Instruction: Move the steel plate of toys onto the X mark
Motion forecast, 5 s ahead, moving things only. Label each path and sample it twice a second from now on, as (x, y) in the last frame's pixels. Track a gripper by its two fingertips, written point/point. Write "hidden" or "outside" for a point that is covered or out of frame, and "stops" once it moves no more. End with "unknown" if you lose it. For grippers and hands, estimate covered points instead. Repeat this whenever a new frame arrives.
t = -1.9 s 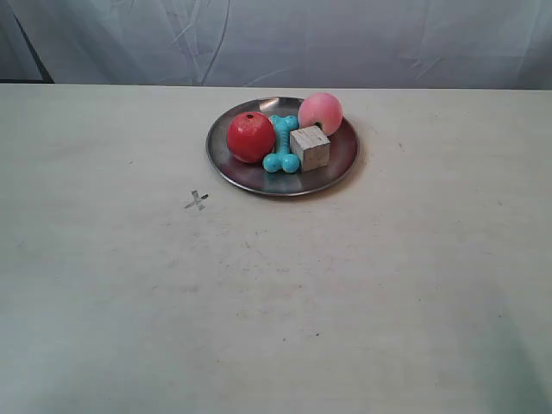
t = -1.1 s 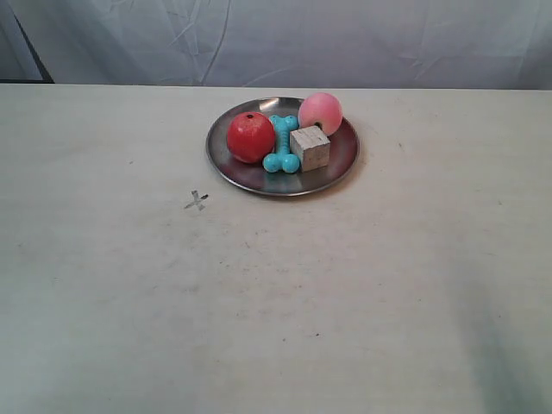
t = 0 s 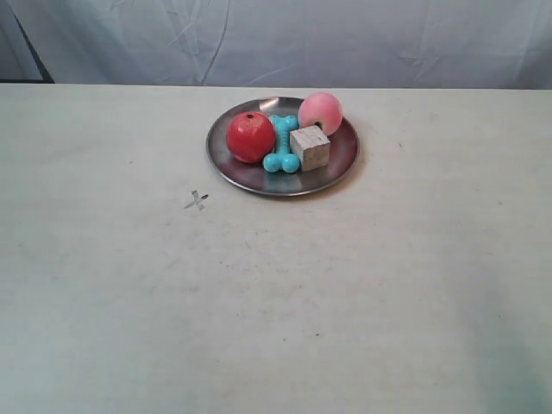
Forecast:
round steel plate of toys: (283, 146) (283, 146) (283, 146) (283, 146) (283, 146) (280, 144) (272, 143) (249, 144) (208, 190) (186, 218) (191, 218)
robot's left gripper: outside outside (173, 71)/(173, 70) (205, 144)/(216, 131) (197, 160)/(211, 145) (213, 155)/(227, 142) (215, 154)/(216, 153) (183, 153)/(185, 152) (112, 198)/(116, 196) (109, 235)/(114, 233) (111, 235)/(116, 233)
robot's right gripper: outside outside (393, 102)/(393, 102) (361, 147)/(371, 158) (359, 139)/(373, 152) (342, 149)/(355, 163) (336, 165)/(337, 166) (314, 163)/(315, 164) (257, 206)/(258, 208) (260, 231)/(265, 233) (248, 226)/(274, 234)

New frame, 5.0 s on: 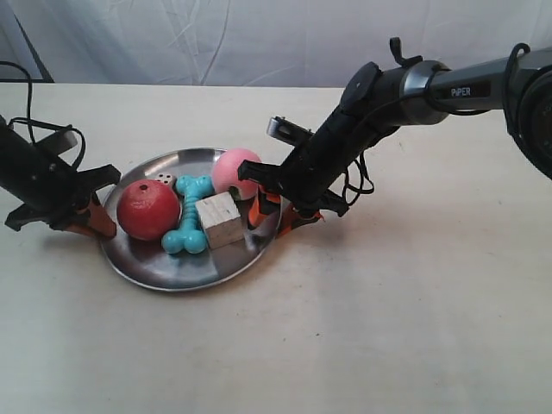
robot's left gripper: (111, 235)/(116, 233) (83, 231)/(102, 223) (76, 211)/(92, 204) outside outside outside outside outside outside outside outside
robot's right gripper: (248, 226)/(274, 234) (247, 228)/(273, 235) (274, 199)/(300, 205) (332, 58)/(333, 58) (389, 100)/(389, 100) outside outside outside outside outside outside

